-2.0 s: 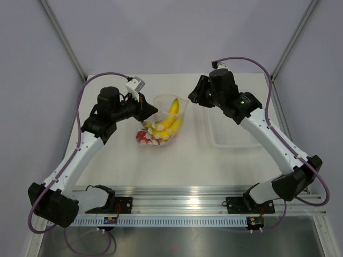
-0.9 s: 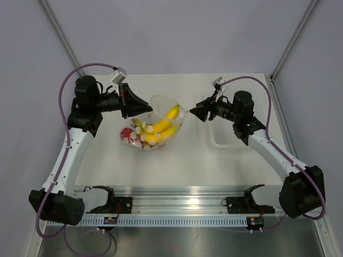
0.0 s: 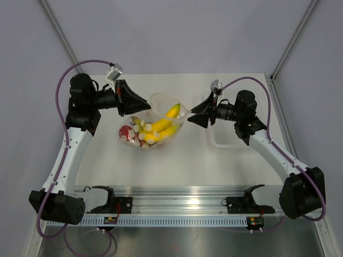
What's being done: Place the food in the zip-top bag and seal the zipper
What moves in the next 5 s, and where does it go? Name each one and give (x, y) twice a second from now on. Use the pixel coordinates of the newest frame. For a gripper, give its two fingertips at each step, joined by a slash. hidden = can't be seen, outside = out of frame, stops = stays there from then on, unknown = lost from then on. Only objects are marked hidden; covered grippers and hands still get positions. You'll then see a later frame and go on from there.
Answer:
clear dotted zip-top bag: (153, 123) (158, 119) (166, 118) (167, 121) (160, 121) (153, 123) (153, 127) (149, 131) (146, 133) (150, 131) (156, 129)
yellow banana bunch: (160, 126) (165, 122) (170, 118) (167, 119) (164, 122) (158, 125) (158, 123) (155, 130) (153, 135) (156, 135) (161, 134)
round red fruit: (126, 133) (133, 130) (146, 130) (155, 130) (143, 130) (131, 131) (136, 146) (126, 145) (121, 139) (126, 132) (133, 127)
robot's left gripper: (151, 104)/(151, 105) (151, 105)/(151, 106) (146, 101)/(146, 102) (153, 104)/(153, 104) (146, 107)/(146, 107) (148, 108)/(148, 108) (149, 113)/(149, 114) (149, 114)/(149, 114) (150, 114)/(150, 114) (151, 111)/(151, 111) (153, 111)/(153, 111)
robot's right gripper: (188, 119)/(191, 111) (186, 113)/(186, 110) (191, 109)/(191, 109) (182, 116)/(182, 116) (185, 118)/(185, 118) (187, 115)/(192, 108) (166, 109)/(169, 101) (164, 107)/(166, 104) (162, 118)/(163, 116) (151, 128)/(152, 127) (149, 130)/(152, 127)

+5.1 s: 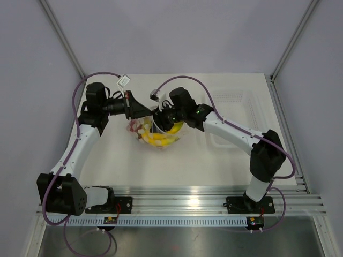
clear dotted zip-top bag: (157, 128) (156, 130) (155, 132) (158, 134) (158, 136) (158, 138) (157, 137) (155, 134) (156, 134) (158, 134) (159, 134)
yellow banana bunch: (162, 133) (161, 135) (161, 136) (163, 137) (164, 138) (164, 141) (160, 141) (154, 138) (152, 137) (154, 137) (155, 136)
round red fruit: (135, 126) (134, 136) (134, 144) (134, 144) (134, 145) (133, 147) (142, 138) (157, 124) (158, 122) stops
robot's left gripper: (153, 112)/(153, 112) (153, 113)/(153, 113) (152, 122)/(152, 122) (152, 123)/(152, 124) (152, 123)/(152, 124) (142, 111)/(148, 120) (138, 120)/(147, 130) (147, 118)/(151, 124) (141, 110)/(152, 121) (129, 116)/(142, 121) (136, 116)/(147, 112)
robot's right gripper: (150, 131)/(153, 127) (164, 120)/(170, 111) (162, 123)/(165, 109) (157, 124)/(158, 112) (152, 116)/(152, 116) (158, 118)/(158, 118) (159, 110)/(159, 110) stops

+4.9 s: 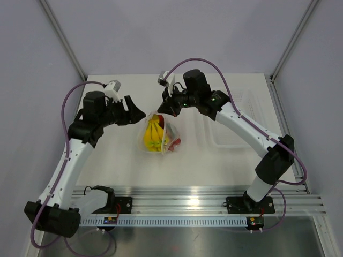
clear dotted zip-top bag: (159, 134) (160, 134) (161, 134) (162, 135) (164, 135) (166, 134) (164, 132) (160, 127) (157, 120) (167, 113) (165, 130)
yellow banana bunch: (154, 135) (156, 136) (157, 136) (158, 137) (161, 137) (163, 136) (161, 134) (160, 126) (160, 117) (167, 112) (165, 132)
round red fruit: (160, 121) (160, 121) (161, 122) (162, 122) (162, 122) hidden (164, 119) (156, 123) (144, 128) hidden hidden
robot's left gripper: (134, 115)/(145, 114) (143, 117)/(150, 108) (147, 118)/(150, 110) (150, 120)/(151, 116) (151, 118)/(151, 117) (148, 113)/(148, 112) (145, 111)/(146, 111) (145, 111)/(145, 111) (138, 88)/(138, 87) (141, 93)/(141, 93) (147, 111)/(147, 110)
robot's right gripper: (158, 110)/(158, 110) (158, 111)/(158, 111) (159, 111)/(159, 111) (158, 111)/(158, 111) (156, 115)/(162, 103) (172, 134)/(183, 119) (164, 169)/(177, 155) (166, 153)/(166, 153) (181, 117)/(181, 117) (183, 114)/(183, 114) (188, 127)/(189, 126)

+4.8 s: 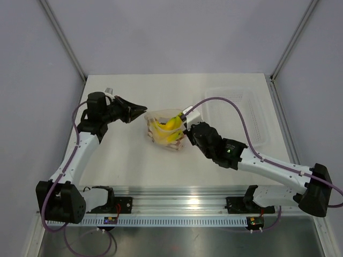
clear dotted zip-top bag: (166, 128) (164, 132) (161, 134) (158, 135) (157, 135) (166, 128) (168, 128) (166, 132) (166, 134) stops
yellow banana bunch: (168, 130) (161, 135) (157, 136) (155, 138) (153, 138) (166, 131) (173, 129) (172, 133) (171, 135) stops
round red fruit: hidden (162, 118) hidden hidden hidden (152, 119) (147, 129) (144, 139) (143, 141) stops
robot's left gripper: (145, 108)/(146, 107) (146, 110)/(147, 110) (141, 115)/(141, 114) (138, 116)/(138, 115) (136, 116)/(136, 115) (132, 122)/(138, 106) (133, 113)/(143, 114) (143, 116)/(150, 126) (149, 118)/(153, 128) (156, 120)/(157, 124) (158, 122)/(158, 122)
robot's right gripper: (190, 126)/(190, 126) (180, 116)/(187, 111) (151, 127)/(160, 114) (138, 133)/(148, 120) (140, 126)/(140, 126) (152, 119)/(152, 119) (164, 111)/(164, 111) (163, 122)/(163, 122) (162, 123)/(162, 123) (162, 124)/(162, 124) (162, 125)/(164, 119)

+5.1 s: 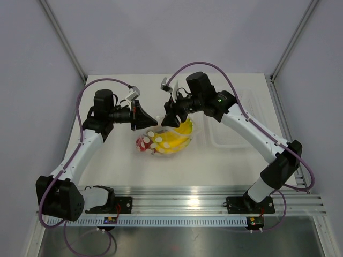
robot's right gripper: (162, 124)/(165, 116) (159, 120)/(161, 112) (159, 123)/(160, 118) (157, 122)/(157, 120) (157, 121)/(157, 121) (157, 121)/(157, 121) (157, 121)/(157, 121) (159, 123)/(159, 123) (163, 128)/(163, 128) stops

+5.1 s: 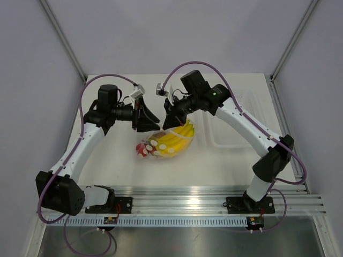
clear dotted zip-top bag: (167, 140) (167, 140) (166, 139) (166, 139) (167, 139) (168, 139) (172, 139) (174, 139) (173, 139) (171, 137) (170, 135)
round red fruit: (143, 150) (143, 149) (142, 149) (143, 145) (144, 144) (145, 146) (150, 143) (151, 143) (151, 141) (151, 139) (152, 137)
robot's left gripper: (160, 121)/(161, 127) (162, 124)/(162, 124) (161, 123)/(161, 123) (158, 121)/(158, 121) (146, 108)/(146, 108) (152, 111)/(157, 123) (159, 119)/(163, 131) (163, 125)/(163, 126) (163, 120)/(163, 120) (160, 117)/(160, 117) (154, 113)/(154, 113)
robot's right gripper: (164, 127)/(164, 127) (164, 126)/(164, 126) (163, 126)/(163, 126) (164, 126)/(164, 126) (168, 128)/(168, 128) (171, 128)/(171, 128) (170, 126)/(170, 126) (169, 125)/(169, 125) (169, 124)/(169, 124) (168, 122)/(168, 122) (171, 123)/(171, 123)

